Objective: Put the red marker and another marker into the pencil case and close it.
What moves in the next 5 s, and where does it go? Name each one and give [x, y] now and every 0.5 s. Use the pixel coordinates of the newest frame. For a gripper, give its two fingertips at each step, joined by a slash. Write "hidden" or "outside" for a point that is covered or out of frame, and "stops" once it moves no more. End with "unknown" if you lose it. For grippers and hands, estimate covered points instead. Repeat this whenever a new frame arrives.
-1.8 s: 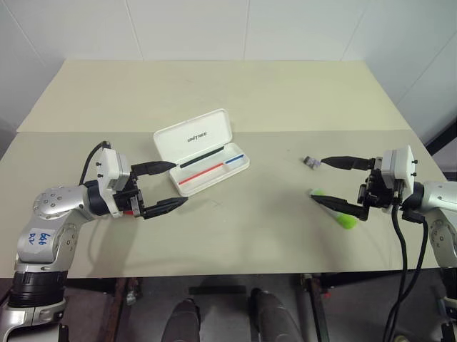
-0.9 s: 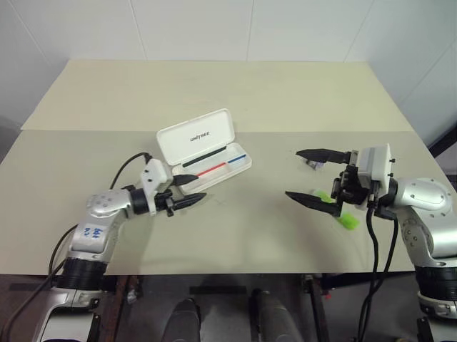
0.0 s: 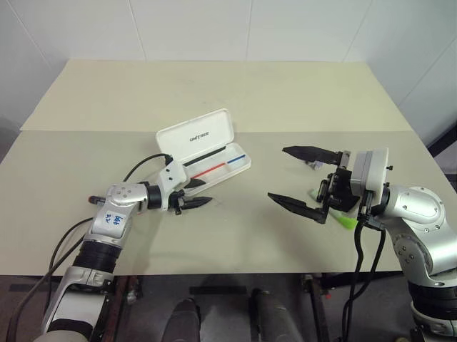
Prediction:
white pencil case: [203, 152] [203, 152] [215, 171] [220, 184] stops
left gripper: [206, 182]/[213, 198] [209, 182]/[213, 191] [208, 201]/[211, 209] [206, 215]/[207, 221] [212, 210]/[213, 224] [200, 201]/[200, 223] [139, 165]/[159, 192] [113, 182]/[145, 185] [110, 195]/[137, 188] [107, 201]/[131, 196] [109, 201]/[130, 197]
right gripper: [282, 149]/[268, 193] [279, 145]/[264, 190] [286, 147]/[272, 191] [291, 150]/[276, 192] [291, 150]/[276, 193] [287, 150]/[273, 191] [293, 161]/[279, 198] [291, 159]/[280, 196] [285, 159]/[278, 197] [280, 162]/[275, 200] [277, 162]/[272, 200]

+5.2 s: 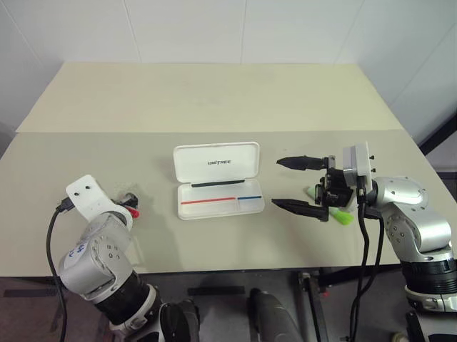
red and black marker: [114, 205] [122, 181] [129, 128] [201, 142] [221, 177] [223, 188] [223, 193] [221, 193] stops
green highlighter: [333, 209] [333, 209] [333, 209] [333, 209] [333, 209] [333, 209] [333, 209] [333, 209] [333, 209] [333, 209] [318, 200]
left gripper: [113, 200]/[129, 194] [116, 175]/[126, 179] [122, 128]/[135, 130] [198, 141]/[202, 151] [220, 174]/[223, 184] [223, 181]/[225, 193] [226, 177]/[228, 199] [212, 157]/[217, 194] [174, 153]/[179, 191] [165, 154]/[170, 191] [162, 153]/[168, 190]
right gripper: [276, 162]/[271, 200] [276, 160]/[270, 199] [277, 160]/[271, 198] [302, 152]/[294, 197] [303, 151]/[290, 198] [302, 149]/[286, 195] [300, 150]/[283, 195] [332, 170]/[310, 194] [343, 197]/[324, 215] [344, 207]/[331, 220] [333, 202]/[323, 210]

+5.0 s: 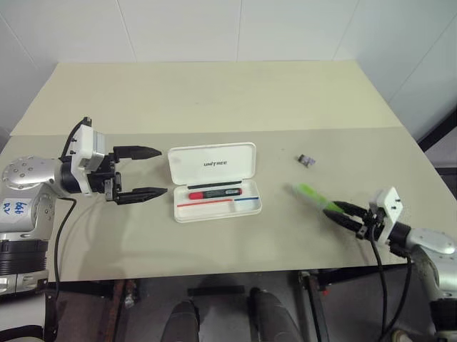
white pencil case: [218, 182] [218, 182] [214, 183] [213, 183] [209, 184] stops
red and black marker: [219, 193] [219, 193] [215, 194] [214, 195] [210, 195] [210, 195] [210, 195] [211, 194] [213, 191] stops
green highlighter: [318, 200] [239, 192] [206, 200] [203, 214] [202, 211] stops
left gripper: [162, 153]/[168, 190] [161, 165]/[166, 202] [161, 171]/[167, 208] [163, 171]/[169, 208] [163, 173]/[169, 209] [162, 173]/[169, 210] [163, 174]/[170, 211] [164, 174]/[171, 211] [164, 173]/[171, 210] [169, 168]/[176, 206] [179, 158]/[185, 199]
right gripper: [333, 202]/[323, 210] [253, 186]/[251, 202] [217, 193]/[216, 209] [215, 207]/[216, 221] [213, 203]/[215, 217] [209, 203]/[210, 217] [208, 201]/[208, 215] [212, 192]/[214, 211] [224, 176]/[227, 207] [266, 156]/[260, 186] [307, 148]/[291, 167]

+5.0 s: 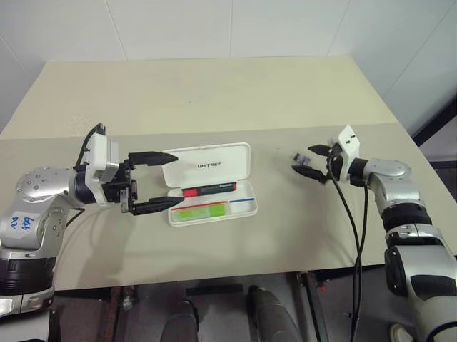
white pencil case: [209, 184] [209, 184] [209, 184] [209, 184] [209, 184] [209, 184] [210, 184] [213, 183] [214, 183] [214, 183] [216, 192]
red and black marker: [210, 190] [210, 190] [210, 190] [210, 190] [210, 190] [212, 198] [213, 197] [215, 197] stops
small grey eraser: [302, 160] [303, 161] [301, 162] [251, 189] [240, 205] [242, 206] [243, 207] stops
left gripper: [179, 158]/[185, 199] [184, 153]/[189, 195] [184, 150]/[191, 191] [183, 160]/[189, 201] [183, 160]/[189, 201] [183, 160]/[189, 201] [181, 162]/[186, 198] [169, 169]/[171, 185] [162, 169]/[163, 172] [158, 152]/[159, 155] [173, 163]/[174, 166]
right gripper: [307, 148]/[291, 167] [304, 157]/[291, 169] [301, 160]/[295, 164] [251, 184]/[249, 194] [239, 200]/[238, 210] [239, 198]/[240, 212] [239, 180]/[241, 214] [278, 161]/[274, 197] [301, 149]/[294, 185] [301, 150]/[291, 187] [300, 149]/[289, 186]

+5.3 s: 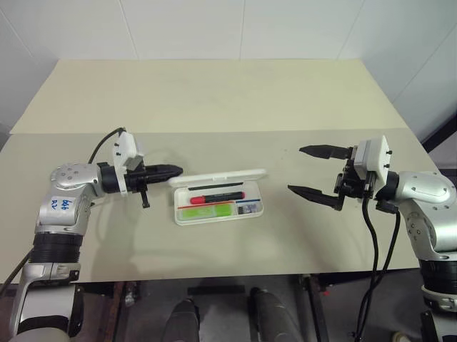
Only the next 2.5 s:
left gripper: [182, 169]/[183, 172] [197, 201]/[198, 204] [206, 200]/[206, 203] [214, 202]/[214, 204] [187, 177]/[189, 183] [170, 165]/[175, 179]
right gripper: [299, 149]/[287, 186] [297, 149]/[285, 185] [295, 149]/[281, 185] [292, 149]/[278, 185] [292, 151]/[278, 186] [294, 152]/[281, 186]

